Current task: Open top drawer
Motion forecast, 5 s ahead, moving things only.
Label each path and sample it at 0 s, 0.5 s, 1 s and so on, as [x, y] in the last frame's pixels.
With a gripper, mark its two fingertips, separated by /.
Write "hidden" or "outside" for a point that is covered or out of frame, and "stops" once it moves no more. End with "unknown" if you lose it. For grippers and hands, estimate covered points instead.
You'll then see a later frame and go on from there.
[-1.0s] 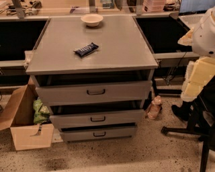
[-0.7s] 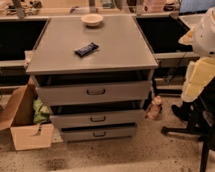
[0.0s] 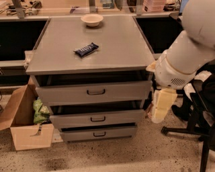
gray drawer with black handle: [94, 85] [94, 85] [94, 85] [94, 85] [94, 85] [94, 86] [94, 88] [94, 91] [95, 96] stops
robot gripper with yellow fingers: [146, 69]/[156, 122] [130, 80]/[142, 127] [124, 80]/[135, 123] [118, 75]/[128, 115] [117, 75]/[125, 111] [118, 78]/[124, 109] [119, 88]/[124, 105] [119, 95]/[123, 103] [118, 97]/[121, 103] [115, 79]/[125, 116] [116, 83]/[125, 120]

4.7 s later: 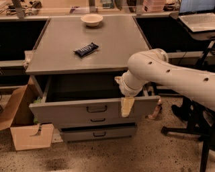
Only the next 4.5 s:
gray drawer with black handle: [95, 96] [95, 96] [95, 97] [95, 100] [95, 103] [95, 103] [95, 103] [95, 103] [95, 109] [96, 117]
robot gripper with yellow fingers: [115, 79]/[125, 116] [117, 86]/[125, 123] [119, 98]/[125, 122] [121, 109]/[124, 119] [122, 114]/[125, 122] [121, 109]/[127, 130] [120, 105]/[130, 138] [120, 105]/[131, 143] [124, 120]/[131, 143] [128, 134]/[132, 144]

